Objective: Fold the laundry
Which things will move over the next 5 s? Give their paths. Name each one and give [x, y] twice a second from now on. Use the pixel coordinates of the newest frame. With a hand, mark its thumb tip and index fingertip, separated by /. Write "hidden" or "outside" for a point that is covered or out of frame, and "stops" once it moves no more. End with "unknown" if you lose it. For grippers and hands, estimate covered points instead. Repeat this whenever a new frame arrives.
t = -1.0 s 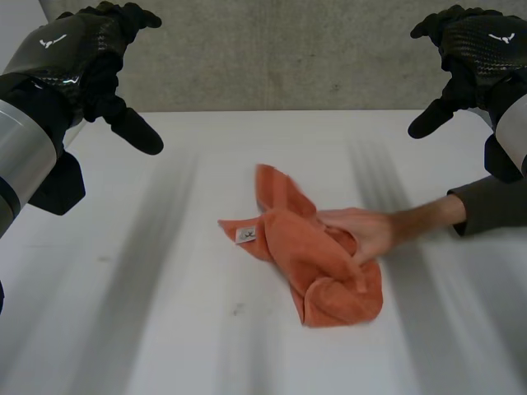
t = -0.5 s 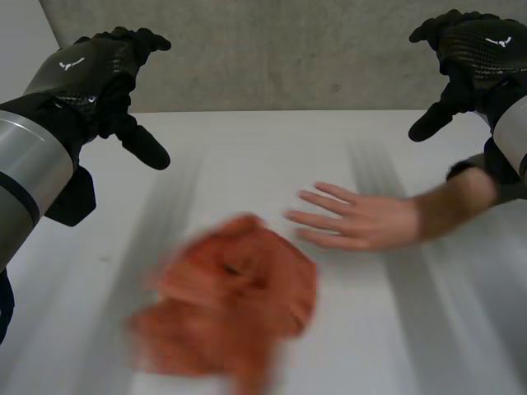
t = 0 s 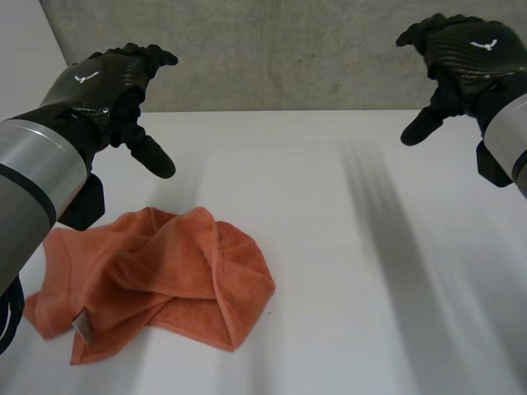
orange towel: [155, 280] [155, 280] [158, 235] [182, 216] [217, 234] [239, 244] [238, 242] stops
left robot hand: [170, 172]/[175, 61] [141, 239]/[162, 161] [137, 200]/[153, 162] [158, 188]/[169, 156] [184, 240]/[200, 188] [191, 278]/[214, 219] [190, 286]/[211, 230] [240, 287]/[248, 229] [283, 295]/[287, 245] [277, 301]/[283, 263] [282, 307]/[294, 288]
right robot hand: [406, 140]/[399, 43] [290, 254]/[276, 176] [263, 218]/[248, 174] [291, 189]/[276, 166] [318, 233]/[300, 211] [340, 256]/[321, 236] [324, 249]/[307, 218] [315, 224]/[299, 169] [360, 189]/[345, 127] [361, 190]/[347, 128] [361, 193]/[346, 132]

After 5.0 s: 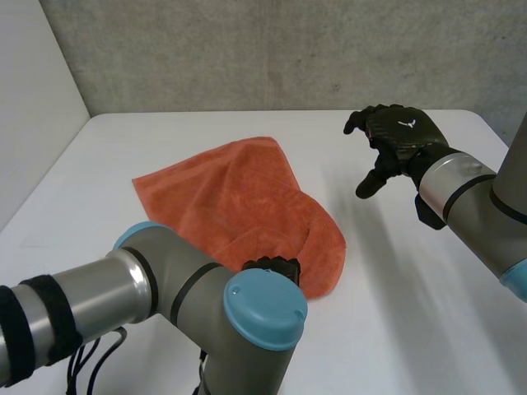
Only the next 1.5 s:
orange towel: [240, 239] [235, 218] [211, 196] [166, 204]
left robot hand: [282, 307]/[294, 288] [262, 267]/[270, 251] [191, 188]/[202, 156] [154, 86]/[169, 69]
right robot hand: [361, 193]/[346, 132] [358, 198]/[343, 137] [334, 244]/[321, 191] [288, 225]/[268, 173]

